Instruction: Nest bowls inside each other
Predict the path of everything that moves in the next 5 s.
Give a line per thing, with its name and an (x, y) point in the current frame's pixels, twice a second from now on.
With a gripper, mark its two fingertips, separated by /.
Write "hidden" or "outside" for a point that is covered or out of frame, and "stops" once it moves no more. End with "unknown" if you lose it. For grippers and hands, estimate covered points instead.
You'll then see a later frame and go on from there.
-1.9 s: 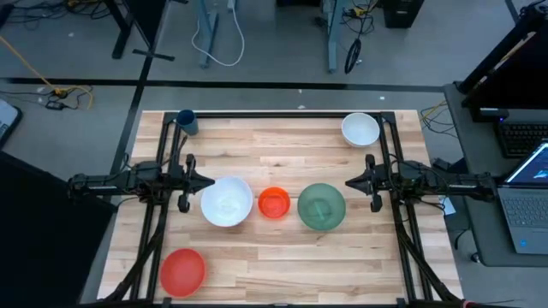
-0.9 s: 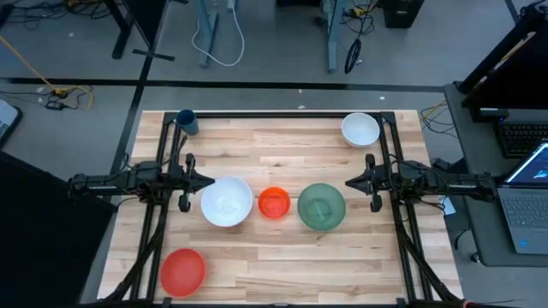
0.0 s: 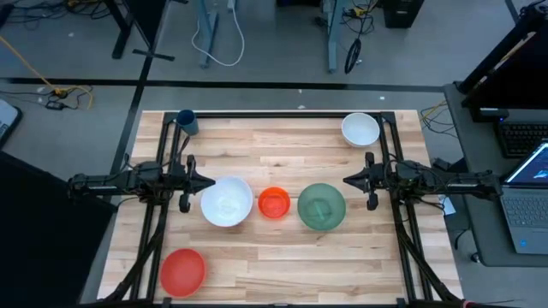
robot's left gripper: (215, 183)/(215, 183) (216, 181)/(216, 181) (215, 172)/(215, 172) (233, 166)/(233, 166) (264, 166)/(264, 166) (291, 157)/(291, 157) (299, 155)/(299, 155) (296, 168)/(296, 168) (306, 180)/(306, 180) (314, 176)/(314, 176) (314, 186)/(314, 187)
robot's right gripper: (343, 180)/(343, 180) (343, 180)/(343, 180) (347, 175)/(347, 175) (349, 165)/(349, 165) (339, 164)/(339, 164) (345, 154)/(345, 154) (346, 155)/(346, 155) stops

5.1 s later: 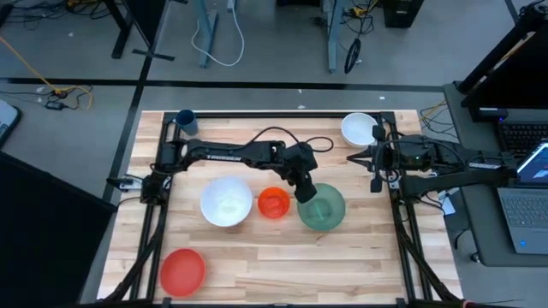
green bowl: (321, 207) (321, 207) (321, 207) (321, 207) (318, 209) (316, 210) (295, 189) (248, 184) (228, 181) (221, 186) (224, 195)
robot's left gripper: (312, 186)/(314, 189) (303, 181)/(309, 190) (303, 184)/(309, 194) (303, 189)/(307, 196) (306, 191)/(306, 192) (309, 194)/(309, 194) (289, 169)/(289, 169) (242, 158)/(242, 158) (222, 157)/(222, 157) (205, 170)/(205, 170) (218, 178)/(218, 178)
robot's right gripper: (347, 159)/(347, 159) (347, 159)/(347, 159) (347, 159)/(347, 159) (347, 159)/(347, 159) (347, 159)/(347, 159) (347, 159)/(347, 159) (348, 160)/(348, 160) (347, 161)/(347, 161) (342, 161)/(342, 161) (335, 159)/(335, 159) (328, 158)/(328, 158)

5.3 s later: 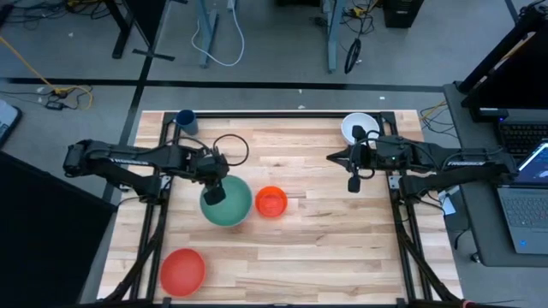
robot's left gripper: (222, 178)/(222, 178) (222, 179)/(222, 180) (221, 177)/(223, 186) (218, 174)/(221, 184) (220, 169)/(221, 175) (220, 175)/(220, 175) (222, 178)/(222, 178) (229, 173)/(229, 173) (225, 148)/(225, 148) (223, 140)/(223, 141) (224, 140)/(224, 140)
robot's right gripper: (327, 158)/(327, 158) (325, 158)/(325, 158) (323, 159)/(323, 159) (322, 154)/(322, 154) (320, 154)/(320, 154) (319, 154)/(319, 154) (319, 154)/(319, 154) (320, 151)/(320, 151) (342, 111)/(342, 111) (369, 92)/(369, 92) (352, 135)/(354, 134)

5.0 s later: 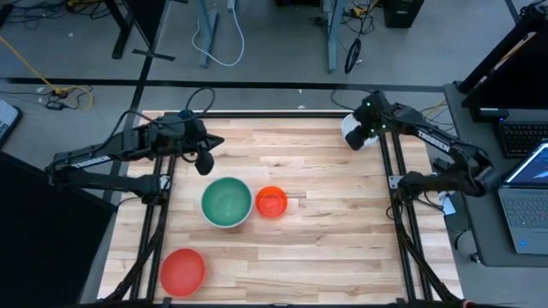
small white bowl: (360, 130) (360, 130) (358, 130) (354, 130) (324, 127) (288, 129) (263, 151) (242, 166) (221, 172) (217, 184) (225, 187)
robot's left gripper: (224, 140)/(224, 140) (224, 140)/(224, 140) (224, 140)/(224, 140) (225, 142)/(225, 142) (218, 148)/(218, 148) (209, 149)/(209, 149) (195, 156)/(195, 156) (191, 164)/(191, 164) (191, 163)/(191, 163) (181, 160)/(181, 160) (179, 159)/(179, 159)
robot's right gripper: (352, 135)/(354, 134) (344, 144)/(351, 139) (339, 149)/(345, 144) (340, 146)/(340, 146) (308, 132)/(308, 132) (280, 148)/(280, 148) (264, 171)/(264, 171) (245, 184)/(245, 184) (217, 186)/(217, 186) (217, 208)/(217, 208) (224, 206)/(224, 206)

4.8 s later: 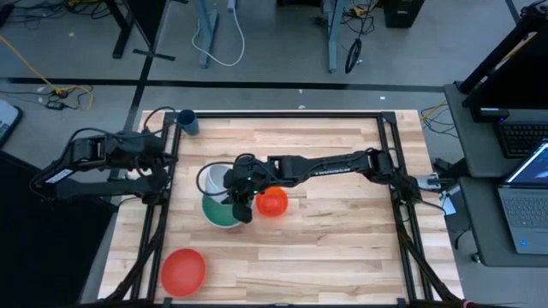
small white bowl: (223, 185) (226, 189) (227, 193) (228, 197) stops
robot's left gripper: (178, 159)/(178, 159) (180, 157)/(180, 158) (181, 157)/(181, 157) (183, 162)/(183, 162) (182, 178)/(182, 178) (182, 178)/(182, 178) (192, 173)/(192, 173) (189, 186)/(189, 186) (175, 210)/(175, 210) (175, 221)/(175, 221) (178, 235)/(178, 235)
robot's right gripper: (223, 203)/(223, 203) (225, 210)/(225, 210) (229, 210)/(229, 208) (226, 208)/(227, 203) (262, 190)/(262, 190) (302, 161)/(302, 161) (297, 154)/(297, 154) (311, 174)/(311, 174) (317, 183)/(317, 183) (319, 179)/(319, 179) (320, 180)/(320, 180)

